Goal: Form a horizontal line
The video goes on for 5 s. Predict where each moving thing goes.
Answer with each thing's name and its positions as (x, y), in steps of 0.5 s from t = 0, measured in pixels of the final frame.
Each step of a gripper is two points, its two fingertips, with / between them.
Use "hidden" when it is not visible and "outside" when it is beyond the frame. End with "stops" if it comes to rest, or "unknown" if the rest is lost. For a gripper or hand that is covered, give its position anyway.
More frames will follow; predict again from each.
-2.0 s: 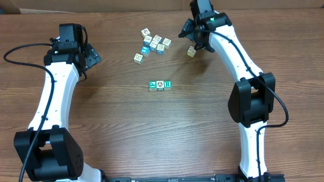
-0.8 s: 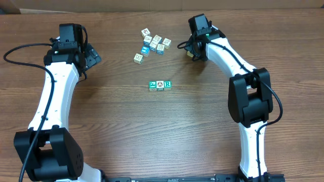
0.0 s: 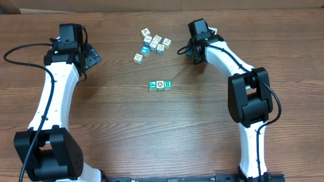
cream picture block with yellow side: hidden hidden hidden hidden hidden hidden hidden hidden (194, 67) (187, 73) (184, 78)
robot's right gripper: (192, 51)/(199, 54) (191, 51)/(201, 54) (193, 52)/(199, 53) (191, 52)/(200, 53) (194, 52)/(198, 53) (192, 53)/(200, 54) (195, 55)/(199, 55) (193, 55)/(197, 56) (193, 66)/(197, 67) (184, 72)/(189, 72) (183, 79)/(187, 78)

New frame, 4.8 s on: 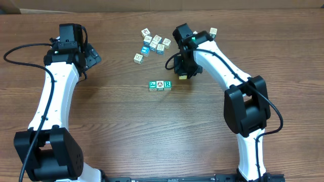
cream picture block with yellow side: (183, 75) (184, 80) (183, 80) (183, 81) (181, 82) (179, 83) stops
robot's right gripper: (182, 75)/(186, 75) (180, 78)/(190, 78) (181, 78)/(188, 78) (183, 79)/(187, 79) (180, 81)/(184, 81) (177, 82)/(184, 82) (176, 77)/(184, 77) (182, 74)/(183, 74) (183, 77)/(183, 77) (182, 79)/(183, 79) (188, 78)/(189, 78)

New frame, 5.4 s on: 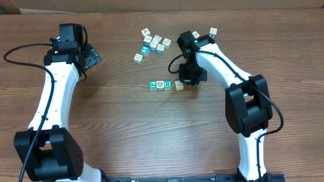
robot's right gripper: (189, 84)/(190, 84) (187, 87)/(188, 87) (186, 87)/(186, 87) (185, 86)/(186, 86) (188, 85)/(188, 85) (186, 86)/(186, 86) (186, 85)/(186, 85) (186, 85)/(186, 85) (182, 86)/(182, 86) (183, 85)/(183, 85) (185, 86)/(186, 86)

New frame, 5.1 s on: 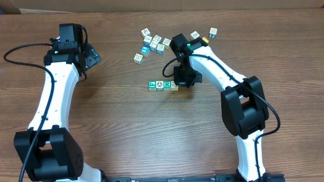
robot's right gripper: (185, 85)/(185, 85) (185, 85)/(186, 85) (193, 75)/(196, 75) (215, 69)/(219, 70) (212, 63)/(234, 68) (210, 51)/(231, 57) stops

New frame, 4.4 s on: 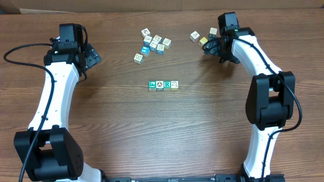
robot's left gripper: (70, 72)/(91, 58) (67, 70)/(88, 54) (74, 105)/(95, 90) (76, 121)/(97, 106) (83, 121)/(102, 107) (84, 128)/(103, 113) (85, 121)/(105, 109) (85, 123)/(106, 112) (81, 117)/(105, 109) (79, 109)/(106, 105) (79, 108)/(106, 105)

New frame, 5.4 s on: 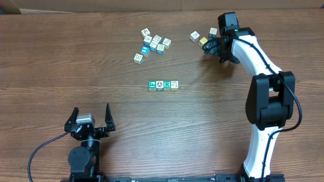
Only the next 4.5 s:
robot's right gripper: (210, 51)/(231, 57) (210, 51)/(231, 57) (210, 51)/(231, 57) (210, 51)/(231, 57) (213, 39)/(236, 46) (231, 11)/(257, 22) (252, 9)/(283, 21) (244, 73)/(273, 82) (237, 107)/(264, 114) (230, 108)/(256, 111)

